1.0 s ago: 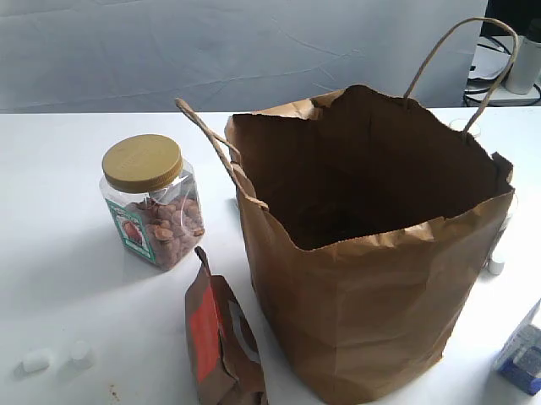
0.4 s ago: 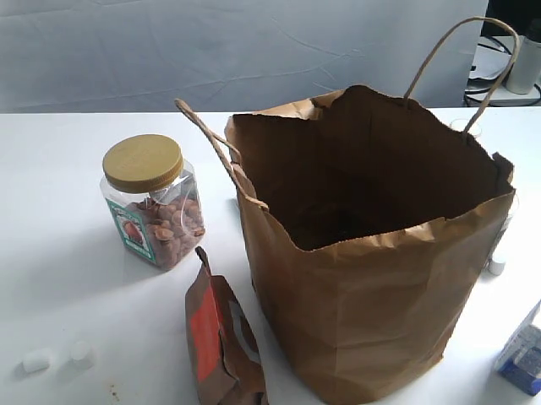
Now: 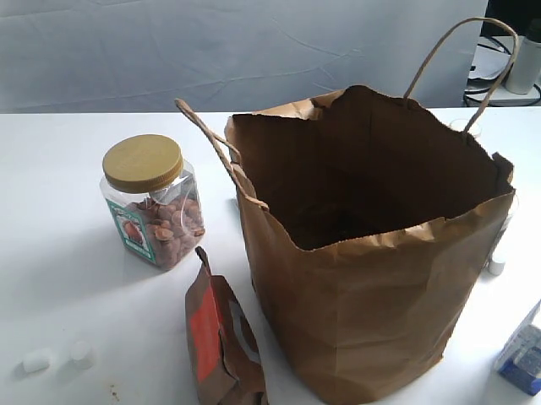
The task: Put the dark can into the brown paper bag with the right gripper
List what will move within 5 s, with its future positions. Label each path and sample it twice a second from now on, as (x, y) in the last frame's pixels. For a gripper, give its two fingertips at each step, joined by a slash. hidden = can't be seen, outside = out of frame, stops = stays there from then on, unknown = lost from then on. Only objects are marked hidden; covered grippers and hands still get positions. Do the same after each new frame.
dark can with metal lid: (484, 219) (484, 219) (484, 219) (489, 216) (495, 213) (538, 125) (519, 74) (420, 81) (357, 191) (315, 261) (308, 273)
robot's right gripper: outside (504, 183)/outside (458, 186)/(536, 188) (443, 207)/(523, 205) (453, 201)/(515, 199) outside outside (346, 45)/(430, 39) (298, 174)/(368, 162) (349, 89)/(399, 87) outside

